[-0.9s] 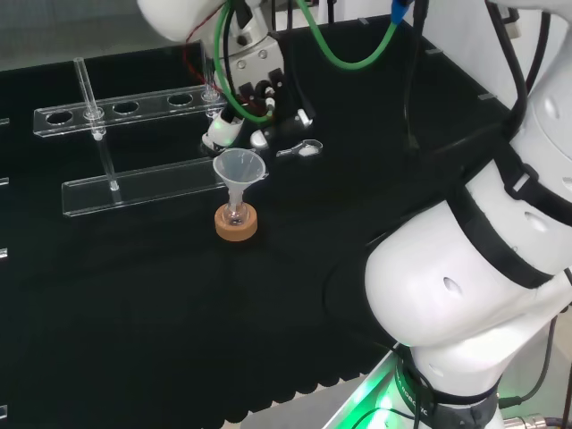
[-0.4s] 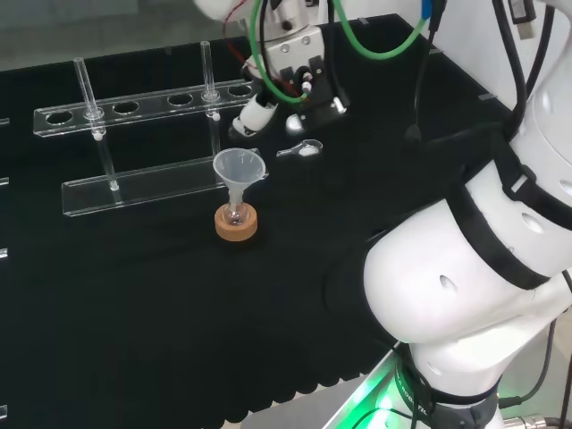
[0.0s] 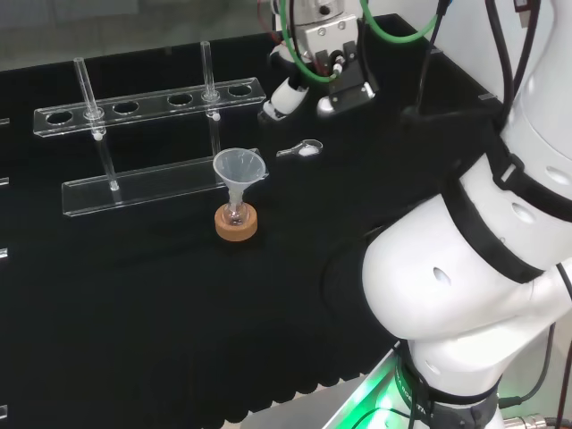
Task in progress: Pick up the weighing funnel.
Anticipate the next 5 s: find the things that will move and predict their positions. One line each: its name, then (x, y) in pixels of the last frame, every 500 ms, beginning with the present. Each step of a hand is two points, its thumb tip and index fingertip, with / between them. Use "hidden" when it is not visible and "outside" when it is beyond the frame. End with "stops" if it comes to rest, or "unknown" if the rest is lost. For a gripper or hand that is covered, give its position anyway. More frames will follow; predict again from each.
white and black robot hand: (265, 118)/(273, 65) (291, 114)/(296, 66) (306, 114)/(307, 72) (307, 127)/(306, 87) (307, 139)/(304, 100) (305, 149)/(302, 110) (308, 155)/(303, 120) (309, 157)/(303, 124) (308, 159)/(303, 126) stops

